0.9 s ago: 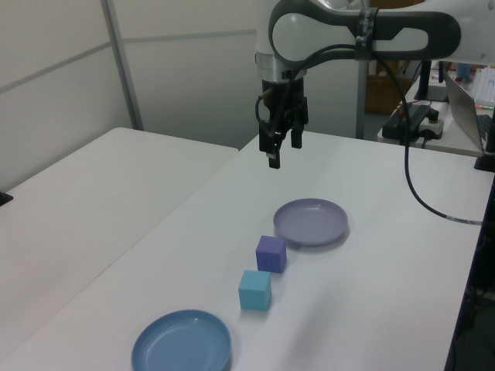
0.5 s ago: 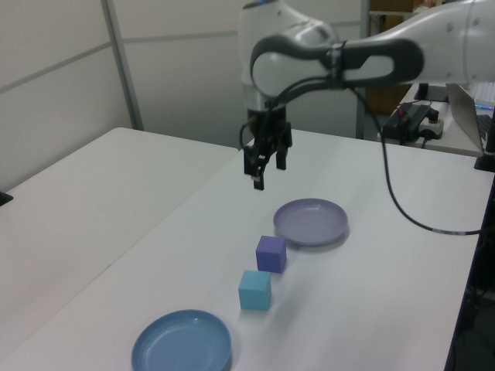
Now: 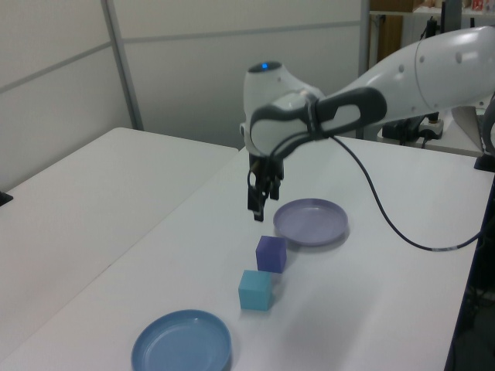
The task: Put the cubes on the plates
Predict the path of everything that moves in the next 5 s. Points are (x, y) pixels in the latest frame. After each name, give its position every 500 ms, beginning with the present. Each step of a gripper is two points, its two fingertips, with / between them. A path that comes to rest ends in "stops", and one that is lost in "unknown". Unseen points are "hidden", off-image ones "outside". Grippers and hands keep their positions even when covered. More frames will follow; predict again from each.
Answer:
purple cube: (271, 254) (271, 254) (271, 254) (270, 256) (282, 220) (298, 211) (297, 217) stops
gripper: (274, 201)/(260, 221) (276, 221)/(263, 242) (275, 233)/(264, 255) (271, 243)/(263, 258) (278, 212)/(269, 225) (298, 201)/(291, 213) (305, 189)/(292, 206) (273, 217)/(262, 236) (258, 253)/(246, 276) (260, 268)/(249, 294) (260, 276)/(254, 292)

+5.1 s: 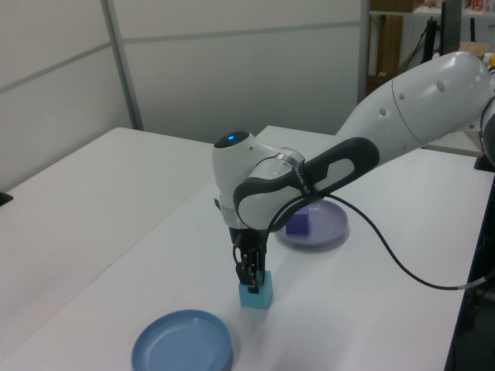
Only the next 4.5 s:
light blue cube: (256, 289) (234, 280) (196, 309) (186, 337) stops
gripper: (260, 276)/(254, 292) (241, 265)/(233, 281) (201, 294)/(190, 311) (193, 315)/(179, 339) (217, 253)/(195, 282) (285, 176)/(261, 196) (300, 163)/(276, 183) (298, 166)/(274, 185) (302, 159)/(277, 176) (302, 158)/(277, 176)

